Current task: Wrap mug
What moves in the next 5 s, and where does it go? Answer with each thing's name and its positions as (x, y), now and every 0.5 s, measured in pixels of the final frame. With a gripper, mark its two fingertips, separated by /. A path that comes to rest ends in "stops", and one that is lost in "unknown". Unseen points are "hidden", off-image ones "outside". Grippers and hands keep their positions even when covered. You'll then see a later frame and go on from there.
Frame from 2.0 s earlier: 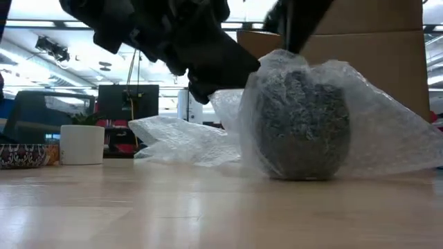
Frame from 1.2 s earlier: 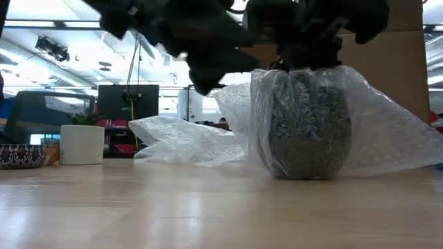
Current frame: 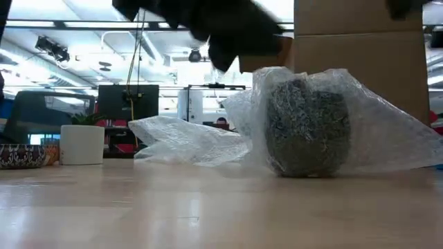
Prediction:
dark speckled mug: (307, 129) (307, 129) (307, 129) (307, 129) (303, 128) (298, 129) (297, 130) (295, 131) (302, 132) (313, 132) (350, 133)
bubble wrap sheet: (328, 124) (328, 124) (328, 124) (324, 123) (313, 122) (307, 121) (315, 122) (320, 122) (324, 121) (332, 121) (362, 121)
left gripper: (282, 30)/(280, 49) (278, 16)/(279, 34) (278, 9)/(279, 27) (277, 19)/(277, 37) (282, 39)/(278, 56) (289, 45)/(282, 63) (265, 35)/(262, 53) (220, 38)/(217, 46) (217, 64)/(213, 65) (244, 96)/(240, 98) (267, 101)/(262, 106)
right gripper: (395, 17)/(401, 19) (386, 78)/(392, 80) (403, 103)/(410, 105) (415, 134)/(423, 136) (384, 136)/(391, 137) (363, 112)/(369, 114) (316, 60)/(322, 61) (284, 68)/(291, 70) (289, 96)/(298, 98) (300, 102)/(310, 103) (325, 103)/(335, 104)

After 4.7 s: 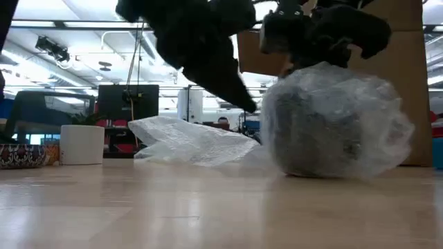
dark speckled mug: (317, 132) (372, 133) (386, 133) stops
bubble wrap sheet: (335, 121) (380, 121) (387, 120) stops
left gripper: (255, 109)/(251, 111) (276, 95)/(269, 102) (271, 103)/(267, 108) (271, 109)/(267, 112) (271, 134)/(267, 138) (276, 127)/(273, 131) (276, 127)/(273, 131) (276, 128)/(273, 131) (276, 128)/(273, 131) (277, 126)/(274, 130) (279, 124)/(276, 128)
right gripper: (305, 104)/(314, 105) (339, 102)/(350, 104) (361, 68)/(371, 68) (357, 65)/(365, 66) (356, 102)/(367, 104) (365, 78)/(375, 80) outside outside outside (361, 57)/(369, 59) (366, 82)/(376, 84)

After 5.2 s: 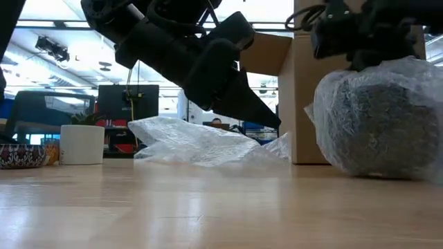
dark speckled mug: (384, 131) (383, 132) (382, 133) (381, 134) (372, 127) (360, 93) hidden hidden (293, 6) hidden hidden
bubble wrap sheet: (386, 120) (386, 121) (385, 122) (384, 124) (380, 117) (368, 82) hidden hidden (293, 4) hidden hidden
left gripper: (280, 123)/(277, 127) (280, 123)/(277, 127) (280, 123)/(277, 127) (280, 123)/(277, 127) (272, 117)/(269, 121) (235, 88)/(231, 91) (223, 92)/(219, 96) (221, 94)/(217, 99) (221, 94)/(217, 99) (221, 95)/(217, 100) (219, 100)/(215, 104)
right gripper: (370, 98)/(381, 100) (363, 89)/(382, 93) (356, 80)/(384, 85) (352, 85)/(375, 93) (350, 86)/(363, 92) (351, 49)/(366, 51) outside outside outside (321, 70)/(332, 70) (319, 109)/(329, 109)

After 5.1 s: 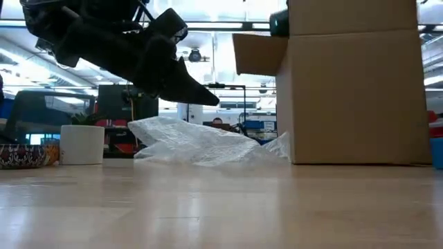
bubble wrap sheet: (204, 143) (195, 143) (177, 144) (175, 144) (171, 143) (168, 142) (170, 143) (175, 144) stops
cardboard box: (348, 86) (346, 85) (333, 81) (329, 81) (322, 81) (320, 81) (328, 82) (339, 84) stops
left gripper: (219, 101)/(215, 104) (219, 102)/(215, 105) (219, 101)/(216, 105) (220, 99)/(217, 103) (221, 98)/(217, 102) (238, 107)/(233, 111) (273, 125)/(268, 127) (290, 123)/(283, 122) (219, 123)/(214, 121) (160, 127)/(155, 124) (176, 155)/(167, 149)
right gripper: (318, 114)/(329, 114) (318, 118)/(330, 118) (311, 98)/(325, 98) (309, 81)/(325, 81) outside outside outside outside outside outside outside

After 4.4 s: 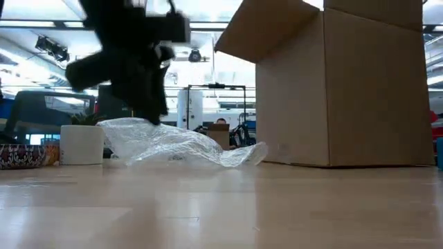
bubble wrap sheet: (175, 144) (177, 145) (179, 146) (182, 136) (187, 109) (191, 82) (229, 47) (256, 8) (221, 111) (204, 154) (190, 171)
left gripper: (158, 124)/(154, 120) (174, 151)/(166, 145) (184, 167)/(176, 163) (185, 167)/(181, 167) outside outside outside outside outside (163, 53)/(159, 55) (193, 72)/(189, 74)
right gripper: outside outside outside outside outside outside outside outside outside (338, 31)/(347, 35) (290, 36)/(298, 40)

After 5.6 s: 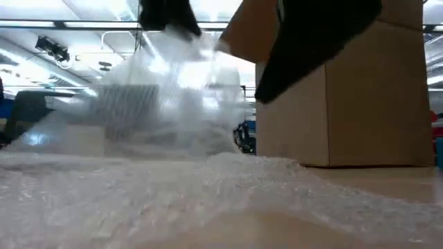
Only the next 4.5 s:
bubble wrap sheet: (183, 163) (187, 180) (190, 188) (194, 195) stops
left gripper: (198, 35)/(165, 33) (142, 39)/(138, 36) outside outside outside outside outside outside outside (84, 33)/(45, 35)
right gripper: (256, 96)/(264, 102) (250, 104)/(259, 111) (248, 103)/(258, 111) (247, 103)/(256, 111) (245, 100)/(254, 108) (243, 98)/(252, 106) (241, 97)/(251, 105) (238, 95)/(248, 105) (236, 94)/(245, 104) (233, 93)/(243, 103)

